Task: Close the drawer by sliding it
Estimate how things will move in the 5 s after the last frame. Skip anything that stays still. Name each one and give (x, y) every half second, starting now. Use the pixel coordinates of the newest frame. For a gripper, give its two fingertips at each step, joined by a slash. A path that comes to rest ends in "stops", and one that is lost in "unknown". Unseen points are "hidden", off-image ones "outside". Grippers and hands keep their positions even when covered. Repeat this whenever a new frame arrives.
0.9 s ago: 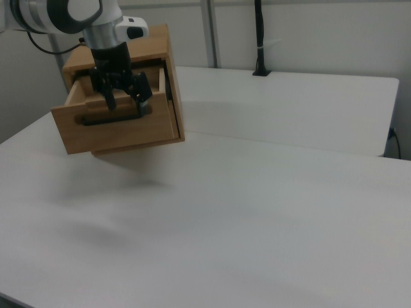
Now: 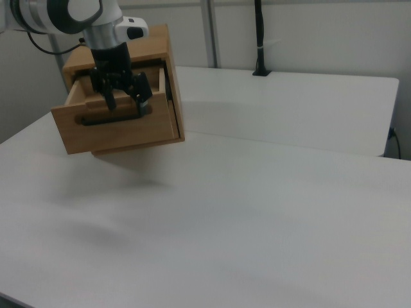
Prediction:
wooden drawer with black handle: (116, 112) (116, 112) (116, 112) (116, 109) (117, 101) (118, 94) (120, 88) stops
gripper: (143, 115)/(115, 109) (145, 118)/(113, 116) (126, 133)/(109, 133) (117, 132)/(116, 132) (124, 119)/(124, 119) (128, 102)/(128, 102) (125, 93)/(125, 93) (126, 90)/(126, 89) (126, 88)/(126, 88) (129, 100)/(129, 100) (117, 111)/(107, 108)

